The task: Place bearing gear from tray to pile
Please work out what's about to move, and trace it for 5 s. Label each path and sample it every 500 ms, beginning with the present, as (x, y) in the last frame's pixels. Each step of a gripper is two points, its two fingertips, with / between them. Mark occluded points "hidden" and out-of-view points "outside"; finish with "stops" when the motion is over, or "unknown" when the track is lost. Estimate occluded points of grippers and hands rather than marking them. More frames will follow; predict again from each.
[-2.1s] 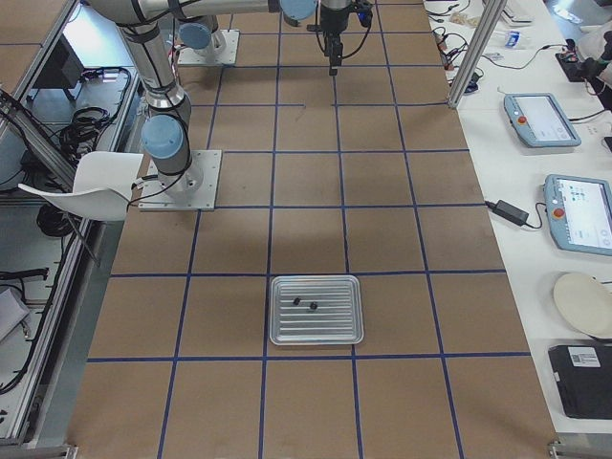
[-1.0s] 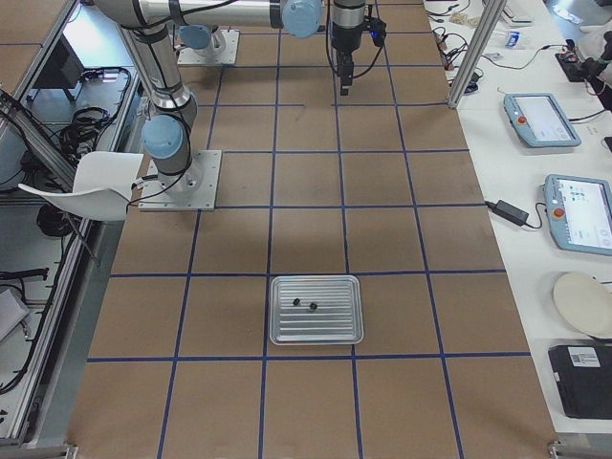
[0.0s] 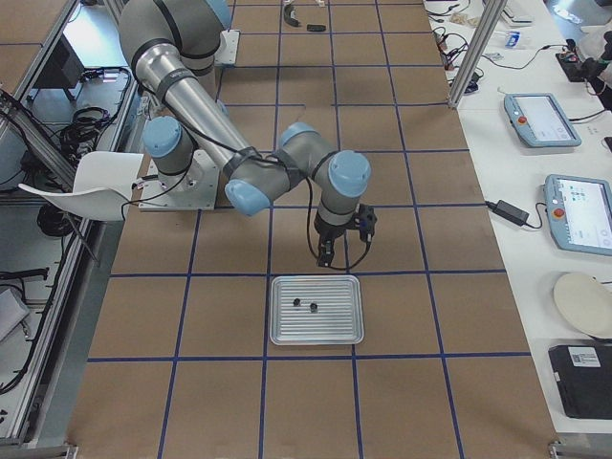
small black bearing gear: (314, 306) (314, 306) (314, 306) (314, 306) (314, 306) (314, 306) (315, 305) (318, 301) (321, 298) (326, 250) (332, 184)
robot's right gripper: (323, 233)/(321, 263) (320, 281)/(319, 310) (315, 291)/(314, 315) (321, 290)/(321, 312) (319, 294)/(318, 313) (315, 297)/(315, 316) (312, 302)/(311, 316) (311, 305)/(311, 312) (313, 301)/(313, 308) (333, 247)/(333, 254) (343, 179)/(344, 184)

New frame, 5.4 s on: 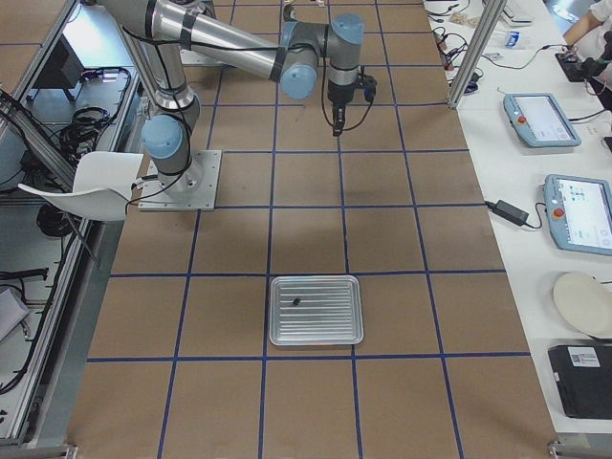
small black bearing gear: (337, 134) (317, 102) (315, 98) (316, 98) (317, 98) (317, 98) (317, 98) (317, 98) (317, 98) (317, 98) (319, 92)
robot's left gripper: outside/(313, 2) outside/(315, 3) outside/(316, 4) outside/(316, 5) outside/(318, 10) (324, 23)/(323, 34) (325, 55)/(322, 67) (325, 73)/(320, 86) (321, 86)/(317, 96) (316, 91)/(312, 99) (316, 93)/(314, 98)
robot's right gripper: (336, 130)/(336, 135) (316, 99)/(316, 103) (315, 93)/(314, 97) (315, 93)/(315, 98) (331, 89)/(331, 108) (329, 141)/(329, 164) (312, 215)/(310, 242) (305, 272)/(306, 300) (298, 288)/(300, 308) (292, 294)/(293, 309) (292, 294)/(294, 309)

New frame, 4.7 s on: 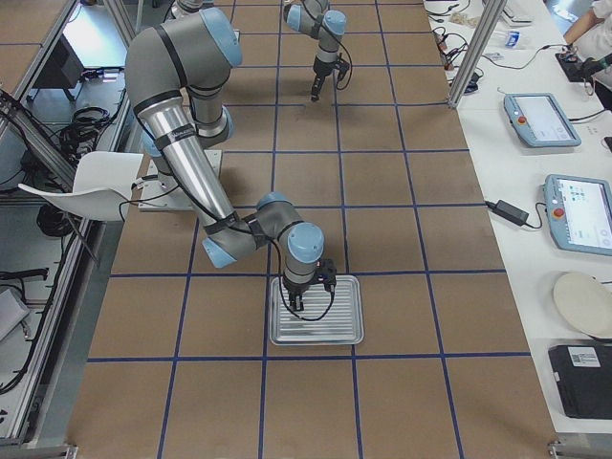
small black bearing gear: (317, 98) (320, 89) (327, 68) (337, 33) hidden hidden hidden hidden hidden hidden hidden
small black bearing gear: (296, 302) (296, 302) (296, 302) (298, 295) (306, 265) (313, 220) (309, 161) (302, 108) (301, 99) stops
robot's left gripper: (316, 92)/(313, 99) (317, 93)/(315, 96) (327, 66)/(326, 70) (336, 22)/(336, 25) (331, 1)/(330, 4) (323, 2)/(323, 5) (317, 11)/(316, 14) (314, 14)/(313, 17) (316, 7)/(315, 17) outside/(329, 10) (340, 2)/(341, 14)
robot's right gripper: (292, 294)/(293, 309) (292, 294)/(294, 309) (292, 298)/(294, 309) (293, 300)/(293, 305) (295, 288)/(295, 292) (312, 220)/(312, 224) (312, 146)/(311, 149) (300, 104)/(300, 106) (302, 85)/(301, 88) (310, 85)/(309, 92) (325, 85)/(323, 101)

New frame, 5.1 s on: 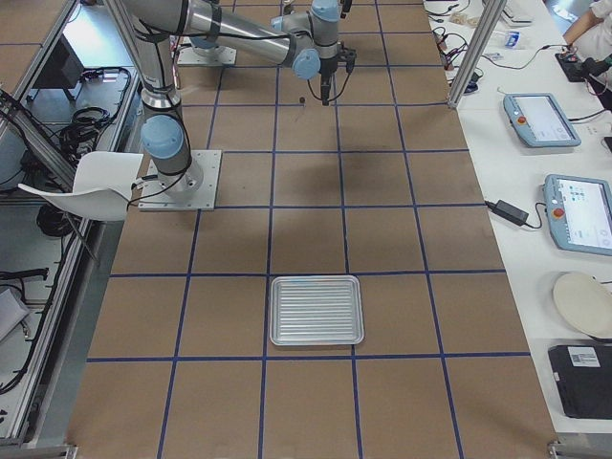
small black bearing gear: (302, 99) (302, 99) (302, 99) (302, 99) (302, 99) (302, 99) (303, 98) (308, 92) (312, 85) hidden hidden
robot's left gripper: (341, 4)/(342, 17) (339, 29)/(342, 43) (330, 54)/(334, 68) (317, 77)/(322, 91) (307, 86)/(311, 101) (304, 90)/(307, 102) (300, 92)/(302, 102) (301, 95)/(302, 99) (307, 90)/(308, 92) (323, 49)/(324, 51) (327, 8)/(327, 10)
robot's right gripper: (328, 88)/(326, 104) (330, 95)/(328, 113) (332, 73)/(329, 92) (323, 65)/(322, 82) (319, 70)/(319, 88) (320, 72)/(321, 90) (324, 66)/(325, 85) stops

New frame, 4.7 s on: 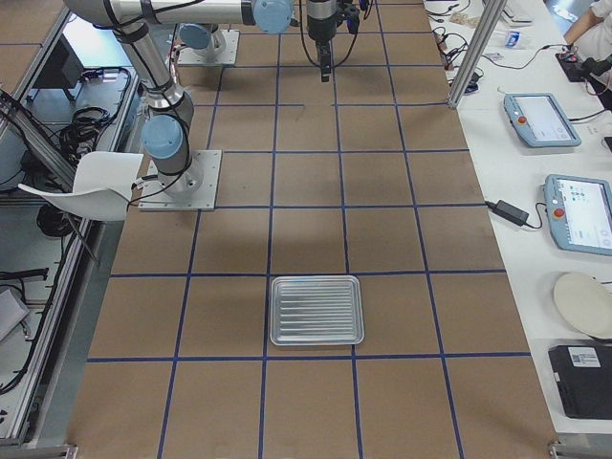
robot's left gripper: (327, 31)/(328, 33) outside outside outside (318, 3)/(318, 4) (316, 7)/(316, 9) (314, 10)/(314, 11) (313, 11)/(313, 12) (313, 10)/(313, 15) outside/(325, 4) outside

